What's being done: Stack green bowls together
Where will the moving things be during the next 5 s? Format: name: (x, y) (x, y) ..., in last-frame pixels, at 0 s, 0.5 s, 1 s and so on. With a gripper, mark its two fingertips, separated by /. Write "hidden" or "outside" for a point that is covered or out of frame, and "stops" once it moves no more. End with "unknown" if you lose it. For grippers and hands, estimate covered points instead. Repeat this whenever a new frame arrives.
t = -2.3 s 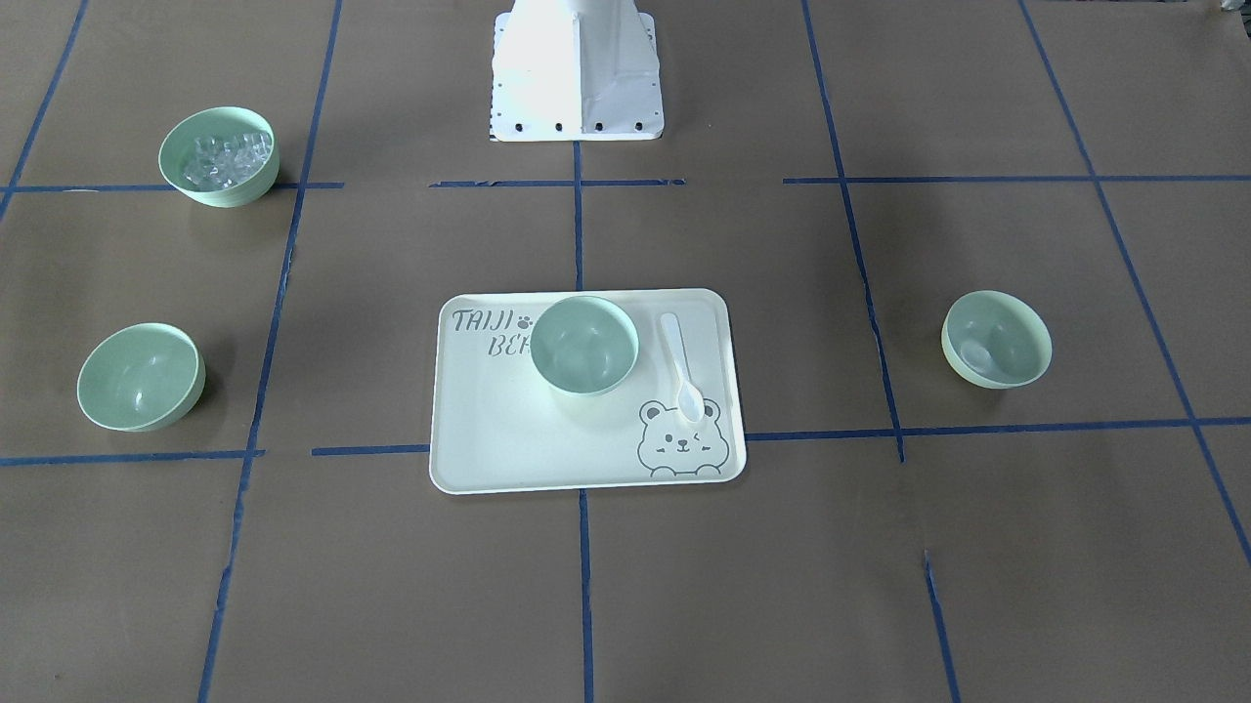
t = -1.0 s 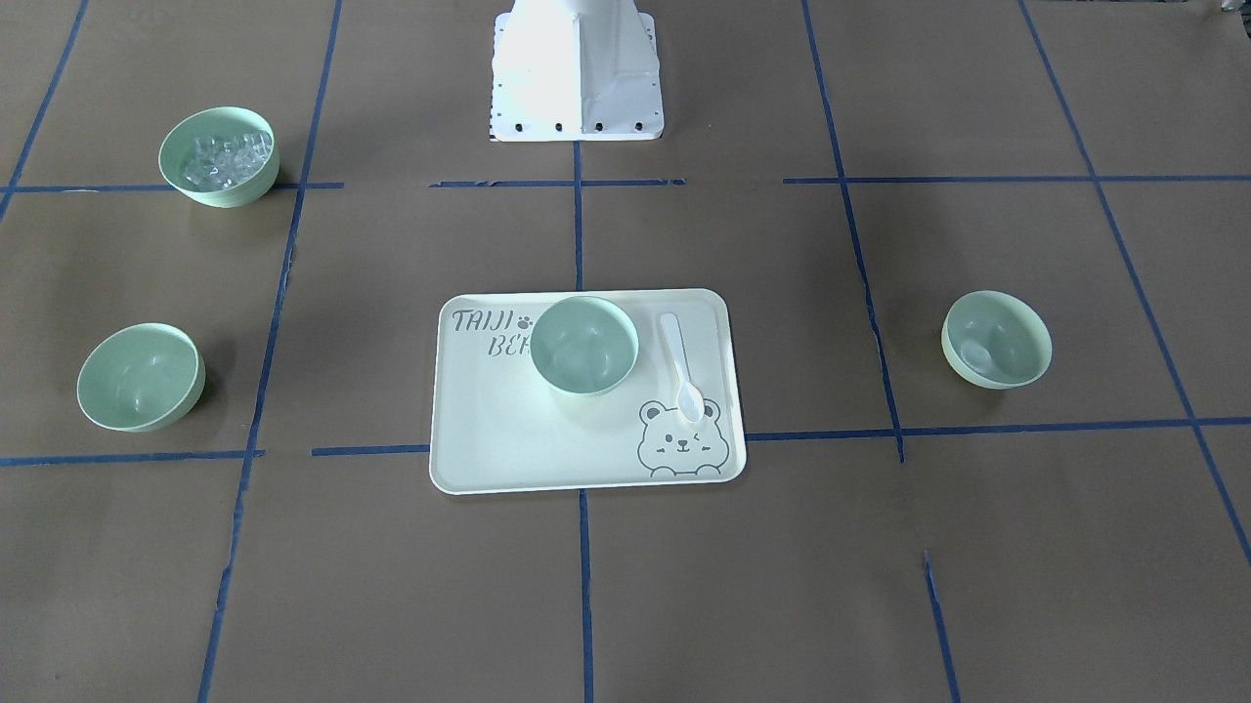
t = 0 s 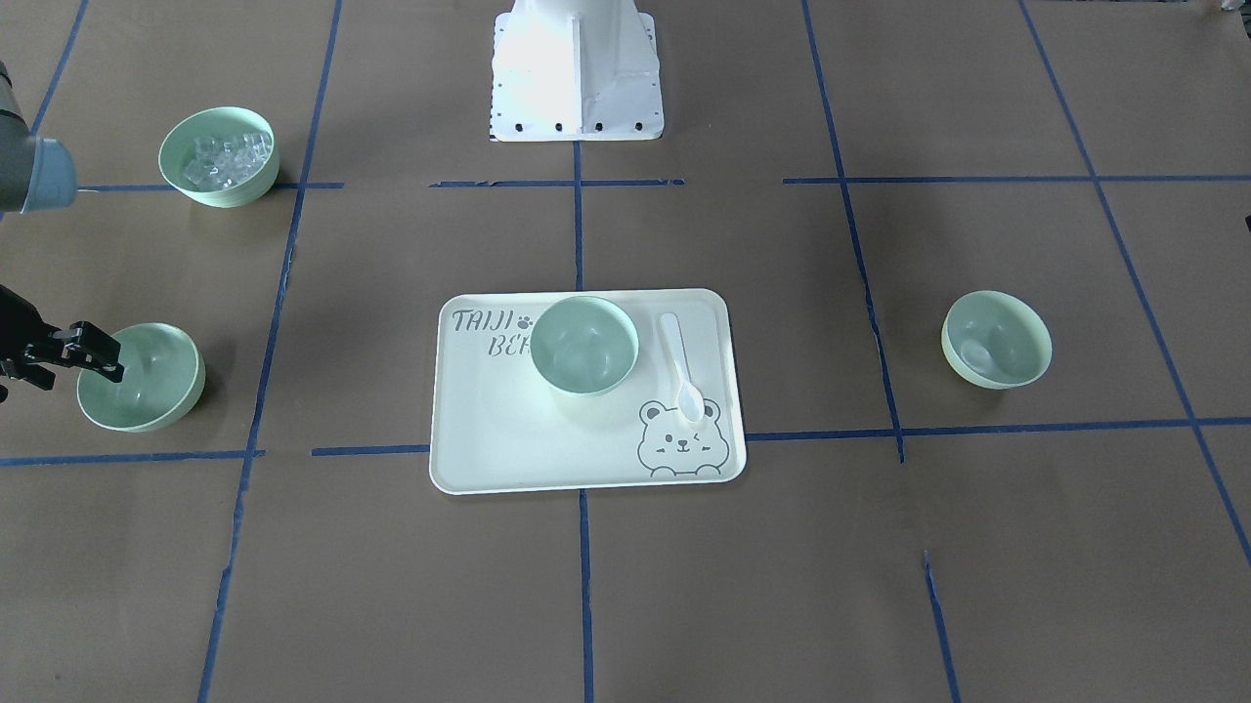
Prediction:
light green bowl: (141, 377) (208, 363) (276, 349) (404, 334) (554, 318) (590, 318) (589, 324) (588, 329) (586, 334) stops
robot's left gripper: outside outside outside outside outside outside outside outside outside/(1227, 228) (1176, 289)/(1115, 270) (1119, 311)/(1059, 303)
robot's right gripper: (121, 375)/(52, 383) (113, 382)/(96, 384) (193, 368)/(190, 368) (434, 315)/(430, 315) (543, 315)/(539, 314) (545, 320)/(541, 320) (546, 324)/(543, 324) (543, 331)/(539, 331) (560, 332)/(519, 329) (445, 342)/(380, 332) (319, 342)/(254, 339)

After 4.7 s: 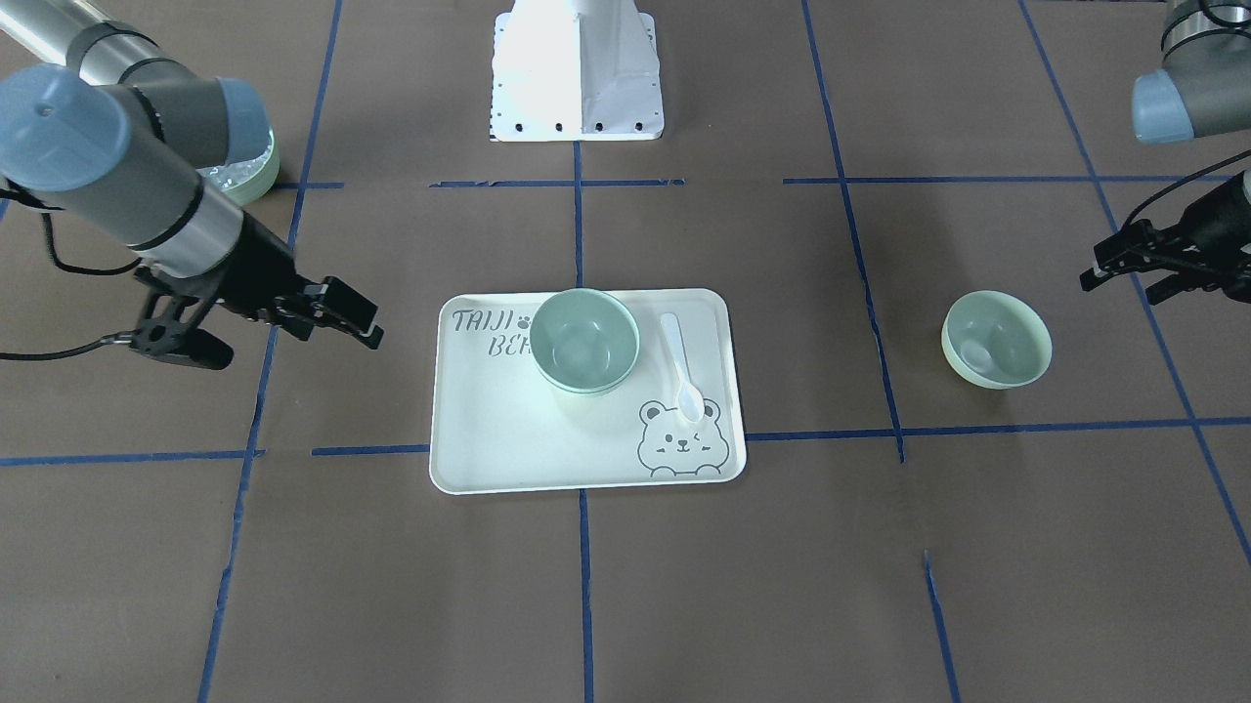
light green bowl: (997, 340) (996, 339) (990, 334) (984, 329) (929, 324) (773, 317) (624, 311) (602, 318) (582, 325) stops
robot's left gripper: (1143, 300)/(1083, 286) (1111, 316)/(1050, 308) (1068, 333)/(1010, 324) (1033, 338)/(997, 332) (1003, 337)/(999, 336) (888, 340)/(884, 340) (659, 308)/(656, 309) (623, 313)/(619, 313) (622, 320)/(617, 321) (644, 318)/(597, 323) (822, 306)/(756, 296)
robot's right gripper: (376, 343)/(312, 336) (313, 342)/(248, 339) (309, 345)/(244, 341) (309, 346)/(244, 342) (309, 346)/(244, 342) (297, 346)/(233, 342) (230, 350)/(163, 350) (215, 349)/(147, 350) (214, 349)/(146, 350) (214, 351)/(146, 351) (140, 367)/(69, 369)

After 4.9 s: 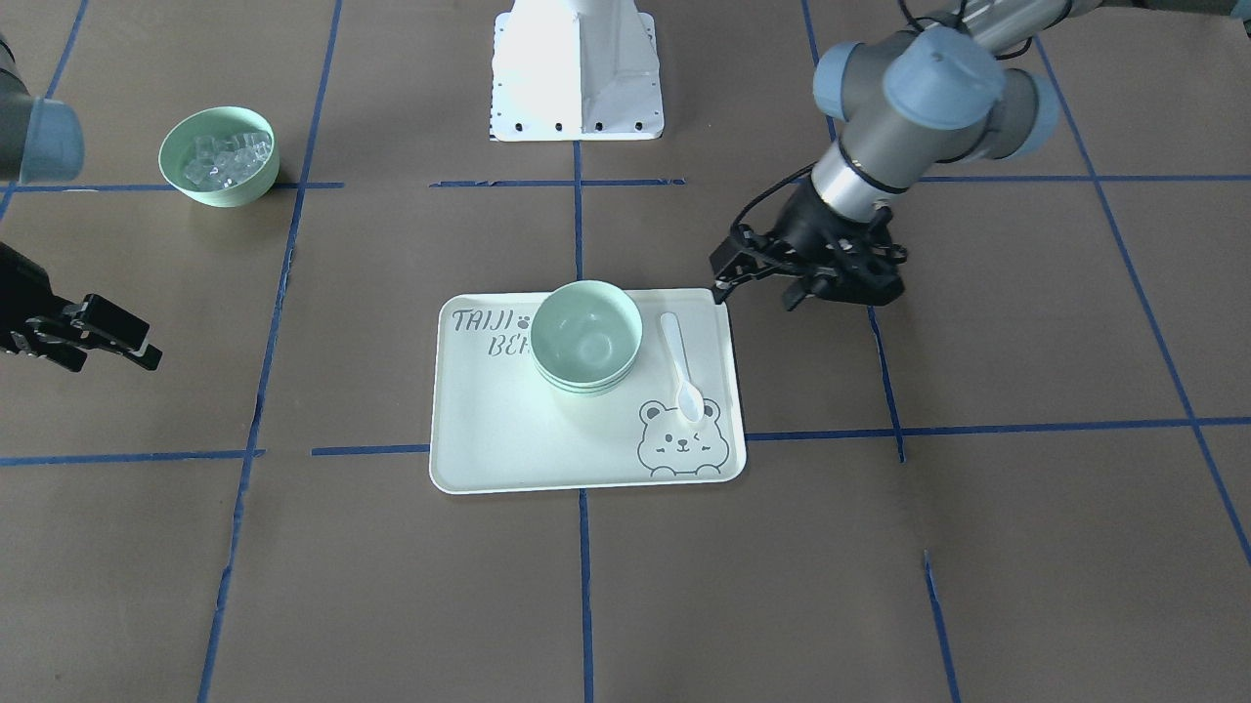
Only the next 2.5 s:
robot's left gripper: (795, 307)/(729, 299) (1102, 301)/(1030, 277) outside outside outside outside
robot's right gripper: (156, 364)/(85, 365) outside outside outside outside outside

